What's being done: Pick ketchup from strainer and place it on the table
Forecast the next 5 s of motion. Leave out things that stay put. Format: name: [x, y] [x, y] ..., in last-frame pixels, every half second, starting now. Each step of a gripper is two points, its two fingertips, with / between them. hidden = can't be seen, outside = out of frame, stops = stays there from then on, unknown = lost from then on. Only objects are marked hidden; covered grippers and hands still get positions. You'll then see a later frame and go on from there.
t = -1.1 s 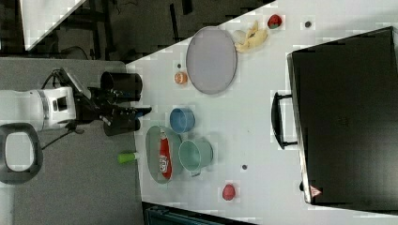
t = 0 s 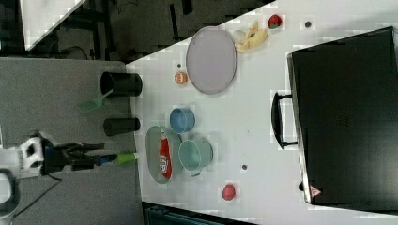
red ketchup bottle: [165, 157] [165, 157] [165, 157] [165, 157] [165, 157] [162, 157] [155, 153] [138, 139] [171, 130] [228, 125] [233, 127]
black robot gripper: [117, 157]/[104, 146] [128, 155]/[117, 150] [141, 151]/[133, 153] [153, 154]/[144, 155] [164, 158]/[156, 157] [168, 160]/[158, 160] [161, 159]/[150, 158] [147, 145]/[134, 147] [180, 139]/[166, 139] [238, 136]/[222, 134] [240, 135]/[226, 133]

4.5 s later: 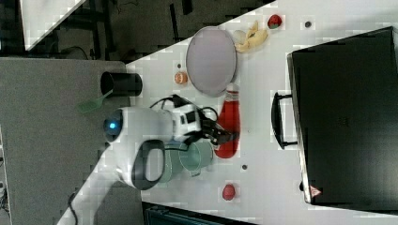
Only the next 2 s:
red ketchup bottle: [228, 125] [233, 127] [238, 129] stops
black robot gripper: [238, 136]/[222, 134] [240, 135]/[226, 133] [241, 135]/[230, 133] [218, 130]/[205, 124] [162, 121]/[143, 106]

